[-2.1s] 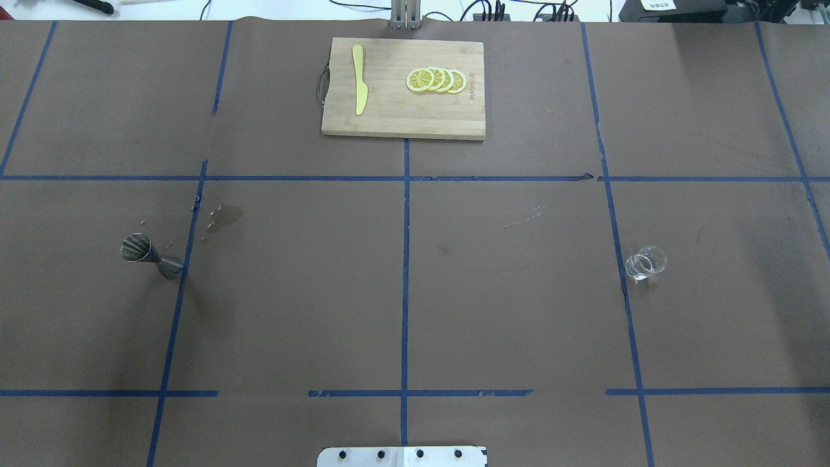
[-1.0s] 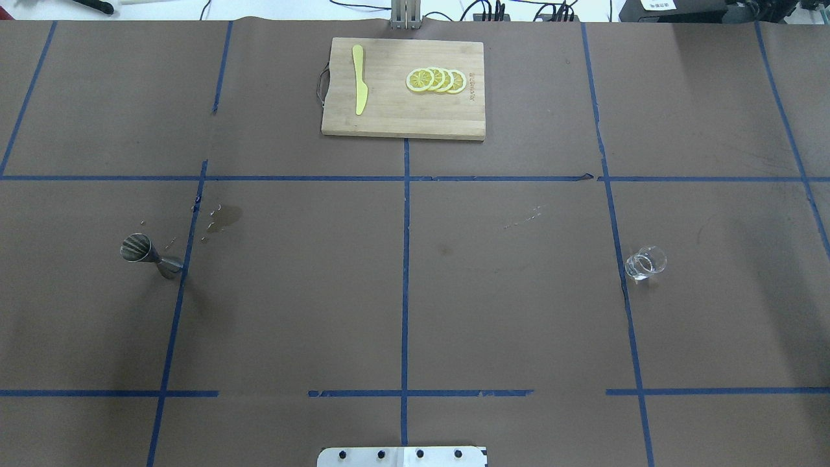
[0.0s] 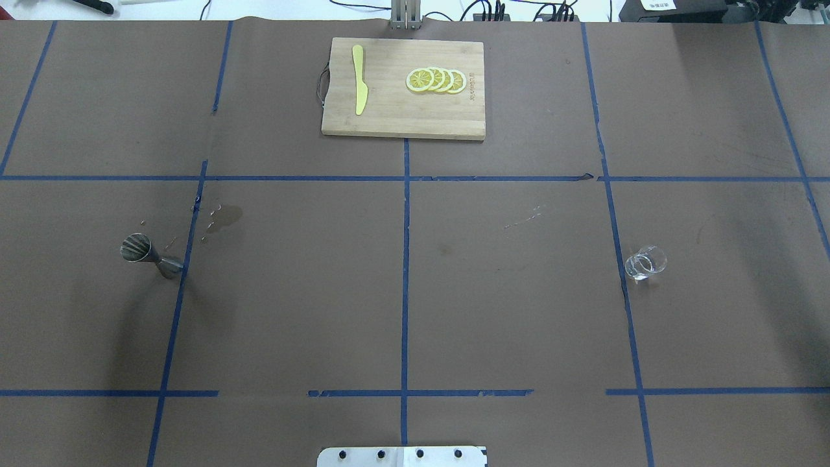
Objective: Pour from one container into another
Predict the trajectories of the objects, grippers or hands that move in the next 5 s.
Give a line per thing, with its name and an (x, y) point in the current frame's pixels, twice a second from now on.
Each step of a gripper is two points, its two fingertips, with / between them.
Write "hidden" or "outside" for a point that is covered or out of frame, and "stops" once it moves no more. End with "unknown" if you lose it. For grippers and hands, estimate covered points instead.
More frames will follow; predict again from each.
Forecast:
robot's left gripper: outside outside outside outside (53, 186)/(93, 200) (89, 196)/(135, 206) (101, 227)/(149, 233) (107, 245)/(155, 249) (119, 249)/(166, 254) (126, 251)/(173, 255) (137, 248)/(171, 250)

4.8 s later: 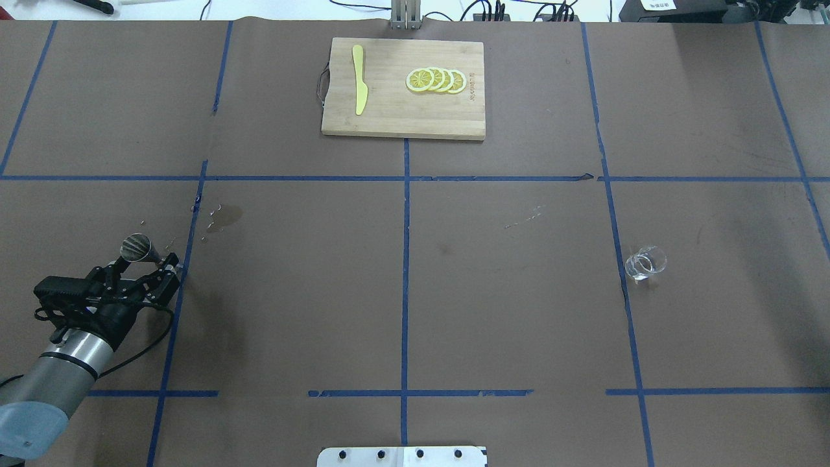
robot's left gripper: (131, 250)/(175, 254) (141, 243)/(162, 245) (142, 246)/(163, 248) (146, 253)/(167, 255) (149, 255)/(166, 257) (147, 256)/(167, 258) (147, 256)/(168, 258) (150, 255)/(171, 257) stops

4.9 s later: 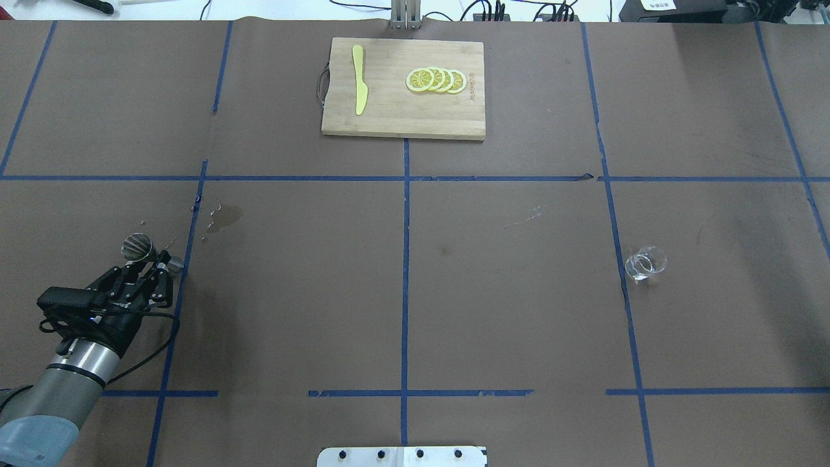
steel jigger: (150, 256) (150, 256) (150, 255) (149, 254) (147, 250) (147, 245) (163, 249) (197, 248) (263, 232) (363, 204) (401, 200)
robot's left gripper: (148, 249)/(167, 251) (149, 249)/(168, 251) (149, 249)/(168, 251) (150, 250)/(165, 251) (152, 248)/(162, 249) (153, 241)/(164, 244) (164, 244)/(175, 249) (203, 246)/(212, 256) (264, 228)/(269, 240) (365, 204)/(368, 217) (404, 202)/(407, 214)

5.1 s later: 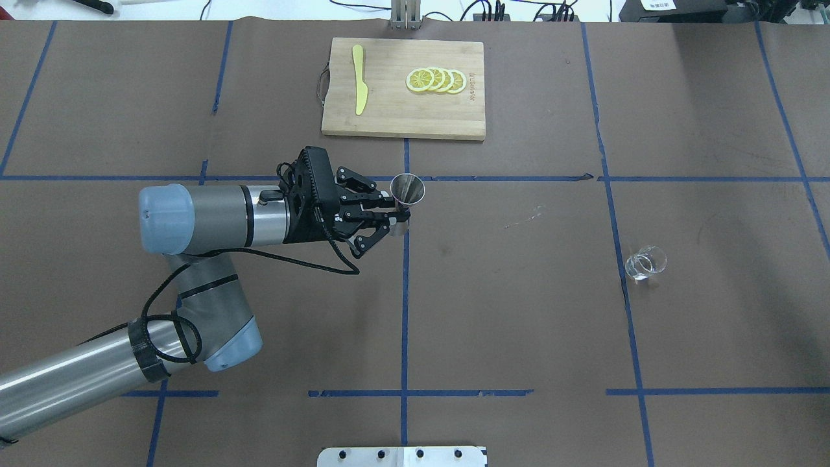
small clear glass cup: (646, 263) (646, 263) (646, 263) (646, 263) (646, 263) (646, 263) (646, 263) (647, 264) (649, 264) (643, 261) (629, 257)
robot's right gripper: outside (751, 155)/(805, 156) (664, 187)/(720, 193) (635, 218)/(690, 223) (629, 236)/(682, 243) (631, 250)/(683, 256) (619, 257)/(668, 262) (620, 256)/(665, 261) (632, 254)/(659, 257) (629, 254)/(657, 255) (610, 251)/(637, 249)

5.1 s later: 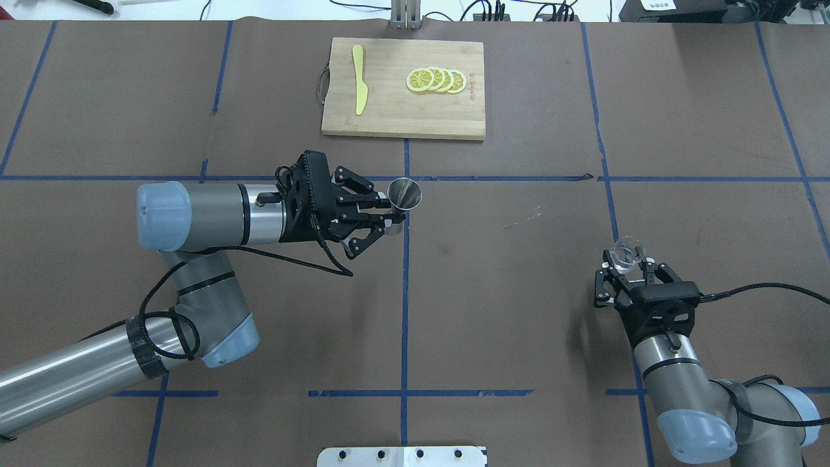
small clear glass cup: (626, 256) (614, 240) (584, 216) (535, 205) (492, 194) (465, 182) (456, 173) (450, 176) (445, 178) (440, 182) (438, 184)
robot's left gripper: (402, 204)/(405, 216) (403, 205)/(405, 217) (402, 205)/(404, 217) (401, 208)/(404, 220) (402, 211)/(405, 223) (405, 216)/(407, 228) stops
robot's right gripper: (607, 250)/(635, 247) (596, 235)/(625, 228) (564, 212)/(595, 202) (517, 199)/(549, 186) (474, 190)/(505, 175) (454, 178)/(484, 161) (448, 168)/(475, 149) (446, 174)/(471, 154) (442, 178)/(466, 158) (436, 182)/(460, 161) (436, 184)/(457, 163)

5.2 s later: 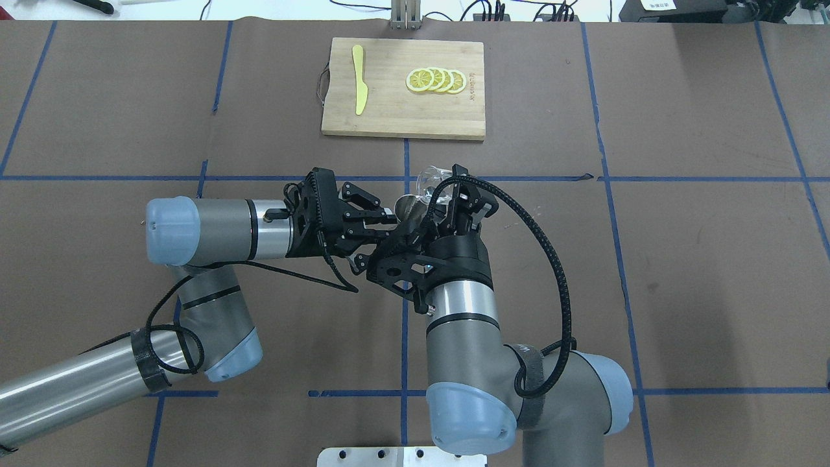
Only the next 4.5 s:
robot's right gripper: (437, 185)/(457, 163) (436, 181)/(453, 158) (437, 179)/(452, 155) (439, 177)/(452, 153) (441, 176)/(452, 151) stops

